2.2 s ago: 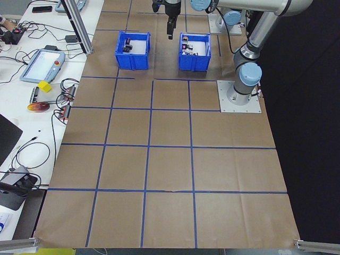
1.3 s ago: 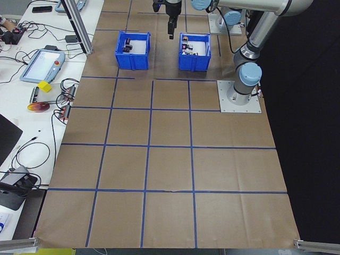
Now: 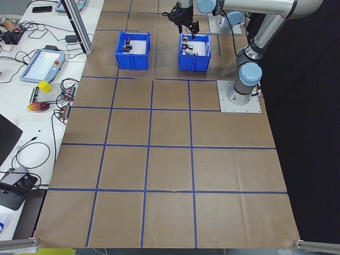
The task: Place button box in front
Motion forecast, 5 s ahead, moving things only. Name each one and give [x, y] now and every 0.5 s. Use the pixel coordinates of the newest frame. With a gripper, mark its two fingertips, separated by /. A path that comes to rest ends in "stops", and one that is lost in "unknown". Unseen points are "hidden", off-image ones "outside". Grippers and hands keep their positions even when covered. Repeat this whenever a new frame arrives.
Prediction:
blue bin with few buttons: [133, 50] [133, 50] [133, 50] [133, 50] [133, 50] [131, 48] [128, 46] [126, 42] [119, 18] [125, 8] [134, 6]
blue bin with many buttons: [194, 52] [194, 52] [194, 52] [194, 52] [194, 52] [194, 52] [194, 52] [194, 52] [186, 46] [171, 42] [157, 43]
left gripper: outside [148, 5]/[159, 10] [146, 17]/[158, 21] [144, 31]/[157, 33] [141, 45]/[156, 46] [140, 44]/[152, 44] [140, 40]/[147, 40] [139, 35]/[142, 35] [132, 11]/[135, 11] outside outside
right gripper: [193, 38]/[181, 33] [204, 36]/[189, 35] [209, 38]/[194, 38] [213, 41]/[198, 40] [217, 44]/[202, 43] [215, 46]/[204, 45] [212, 48]/[205, 48] [209, 50]/[205, 50] [202, 43]/[199, 43] [186, 39]/[183, 39] [172, 40]/[169, 40]

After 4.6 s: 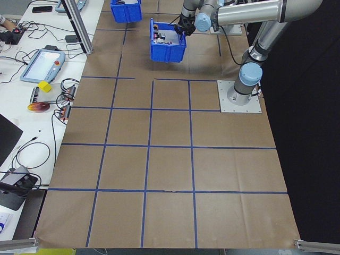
blue bin with few buttons: [126, 6] [136, 6] [145, 5] [153, 4] [159, 4] [165, 8] [171, 14] [177, 20] [179, 26] [181, 33] [181, 39]
blue bin with many buttons: [168, 42] [155, 44] [142, 45] [136, 47] stops
left gripper: outside outside outside outside outside outside outside [189, 15]/[191, 15] [190, 20]/[193, 20] [192, 28]/[195, 28] [193, 34]/[196, 34]
right gripper: [183, 39]/[180, 39] [170, 40]/[167, 40] [157, 41]/[153, 41] [150, 42]/[146, 42] [150, 43]/[145, 43] [153, 42]/[147, 40] [159, 39]/[151, 36] [165, 37]/[155, 31] [170, 39]/[162, 33] [174, 42]/[170, 36] [176, 44]/[175, 39]

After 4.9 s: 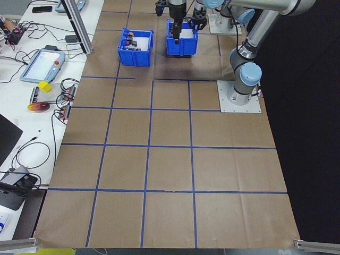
left gripper: [193, 33]/[196, 33] [192, 36]/[195, 36] [190, 38]/[195, 38] [186, 35]/[196, 37] [182, 26]/[191, 29] outside outside outside outside outside outside

